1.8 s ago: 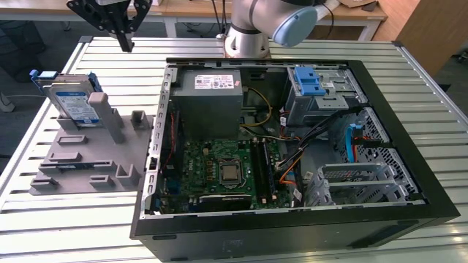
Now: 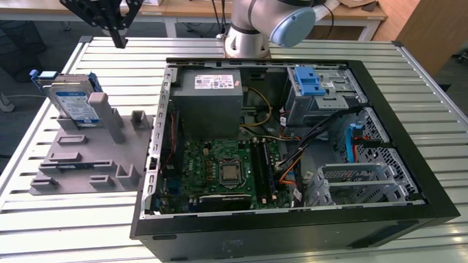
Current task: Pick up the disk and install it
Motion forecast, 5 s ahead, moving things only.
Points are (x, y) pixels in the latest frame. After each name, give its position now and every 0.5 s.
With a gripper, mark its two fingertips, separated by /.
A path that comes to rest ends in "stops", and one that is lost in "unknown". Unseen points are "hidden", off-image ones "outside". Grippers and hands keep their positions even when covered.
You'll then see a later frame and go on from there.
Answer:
gripper: (123, 47)/(123, 47) (121, 46)/(121, 46) (120, 45)/(119, 45) (118, 44)/(117, 44) (117, 45)/(117, 45) (117, 45)/(117, 45) (117, 45)/(117, 45) (116, 45)/(115, 45) (114, 45)/(114, 45) stops

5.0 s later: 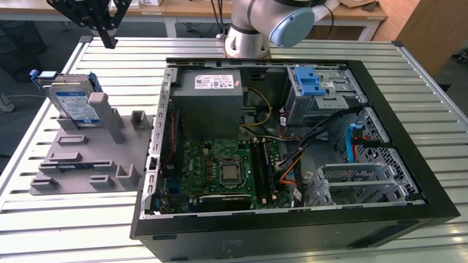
gripper: (113, 47)/(112, 47) (113, 47)/(112, 47) (112, 47)/(112, 47) (110, 47)/(110, 47) (110, 47)/(109, 47) (109, 47)/(109, 47) (105, 48)/(105, 48) (102, 49)/(101, 49) stops

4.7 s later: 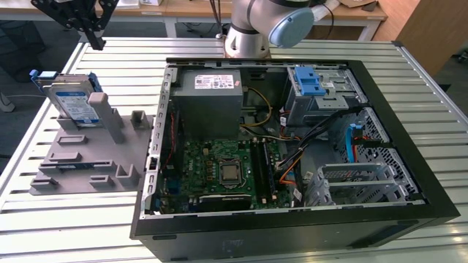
gripper: (101, 49)/(100, 49) (97, 49)/(96, 49) (92, 50)/(92, 50) (90, 53)/(89, 53) (87, 54)/(87, 54) (81, 55)/(81, 55) (81, 55)/(80, 55) (80, 55)/(79, 55) (75, 55)/(75, 55) stops

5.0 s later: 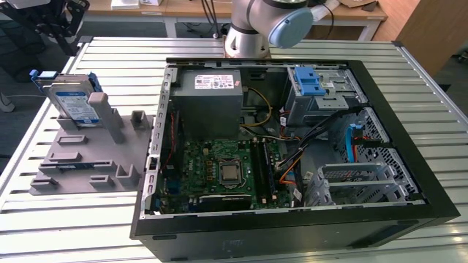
gripper: (74, 55)/(74, 55) (73, 55)/(72, 55) (72, 55)/(71, 55) (72, 55)/(71, 55) (70, 55)/(70, 55) (61, 55)/(61, 55) (53, 57)/(53, 57) (43, 58)/(43, 58) stops

